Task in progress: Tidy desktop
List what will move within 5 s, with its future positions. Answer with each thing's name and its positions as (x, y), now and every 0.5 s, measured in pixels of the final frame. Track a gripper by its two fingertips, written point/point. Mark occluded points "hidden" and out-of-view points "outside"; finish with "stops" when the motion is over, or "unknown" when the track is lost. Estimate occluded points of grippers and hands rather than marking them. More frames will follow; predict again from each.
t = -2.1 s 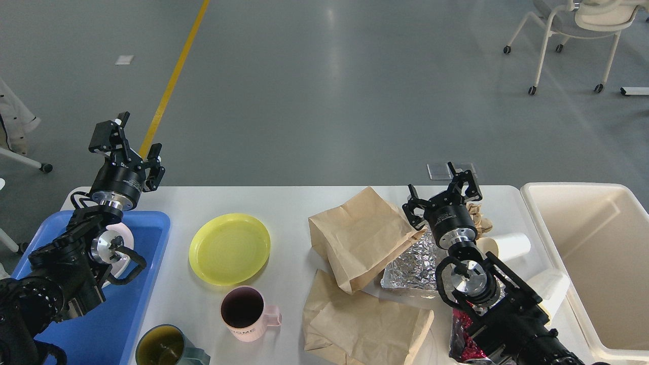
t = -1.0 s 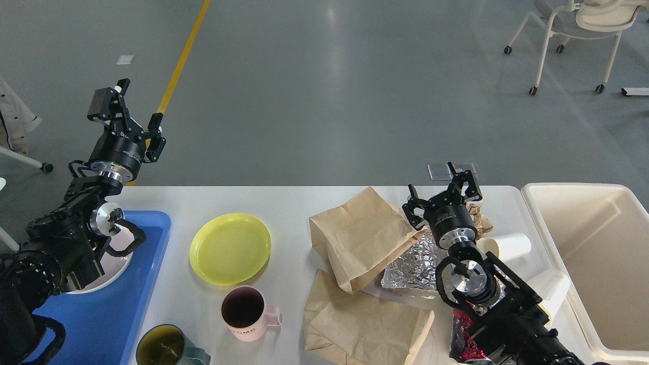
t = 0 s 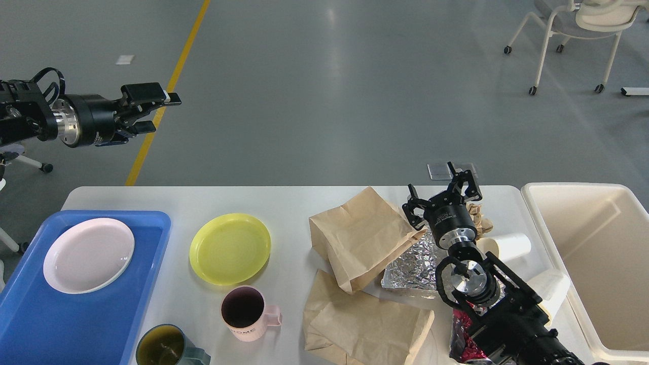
robot's left gripper: (185, 115)/(156, 136) (243, 123)/(207, 136) (293, 101)/(254, 112) (286, 153)/(244, 168) (233, 194)/(184, 195) (206, 250)/(161, 245) (199, 320)/(154, 313) (224, 304)/(180, 302) (228, 312)/(186, 311) (233, 312)/(195, 313) (219, 323)/(214, 323)

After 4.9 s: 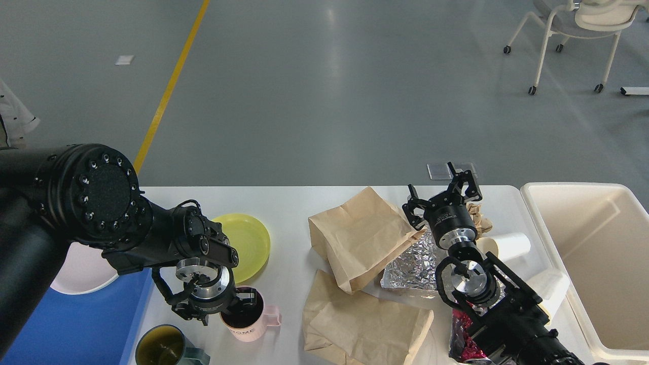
pink mug: (248, 314) (237, 327) (228, 296) (144, 212) (60, 139) (12, 250) (10, 310) (10, 325) (11, 335) (10, 340) (11, 341)
robot's left gripper: (223, 319)/(212, 319) (211, 328)/(211, 328) (204, 303)/(204, 303) (157, 191)/(157, 191) (25, 133)/(25, 133) outside outside outside outside outside outside

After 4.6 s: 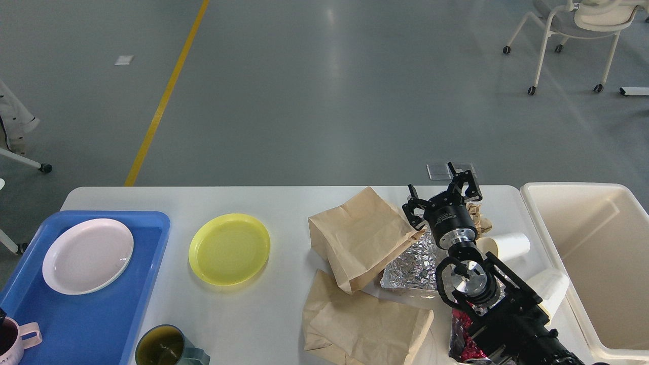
robot's left gripper: outside outside outside outside outside (124, 184)/(64, 177) (163, 141)/(99, 130) (174, 165)/(114, 169) (157, 306)/(106, 304) (159, 345)/(111, 343) (168, 359)/(122, 357)

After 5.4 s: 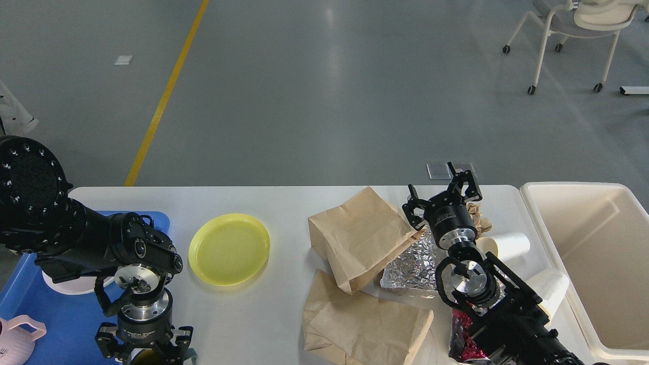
dark teal mug: (161, 356) (157, 361) (155, 360) (152, 351) (131, 274) (110, 195) (83, 194) (75, 283) (79, 331) (77, 337) (70, 338)
robot's left gripper: outside outside outside (126, 360)/(126, 360) (101, 249)/(101, 249) (76, 101)/(76, 101) (46, 201)/(46, 201) (47, 291)/(47, 291) (51, 331)/(51, 331) (49, 340)/(49, 340) (61, 340)/(37, 342)

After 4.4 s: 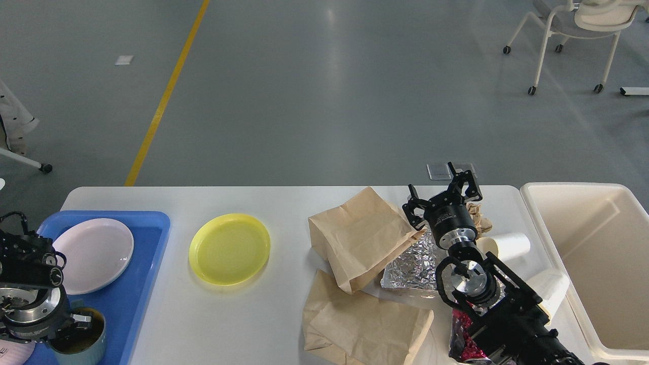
dark teal mug: (78, 337) (71, 337) (65, 338) (59, 338) stops
robot's left gripper: (50, 341)/(50, 341) (59, 341)/(39, 343) (69, 318)/(11, 324) (57, 327)/outside (66, 256)/(3, 258) (93, 138)/(34, 148) (95, 103)/(33, 107) (172, 218)/(124, 217) (212, 251)/(170, 257) (205, 278)/(161, 282) (204, 268)/(163, 274)

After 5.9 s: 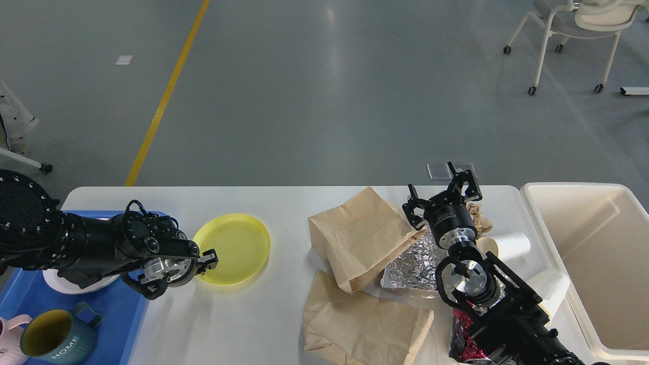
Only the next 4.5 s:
yellow plate: (230, 249) (230, 249) (230, 249) (230, 249) (235, 259) (245, 251) (241, 226) (222, 184) (183, 169) (124, 201)
robot's left gripper: (195, 271)/(169, 281) (194, 267)/(173, 277) (200, 273)/(186, 280) (198, 277)/(192, 280) (196, 281)/(196, 281) (204, 267)/(204, 267) (194, 237)/(194, 237) (166, 167)/(166, 167) (125, 168)/(125, 168) (57, 217)/(57, 217)

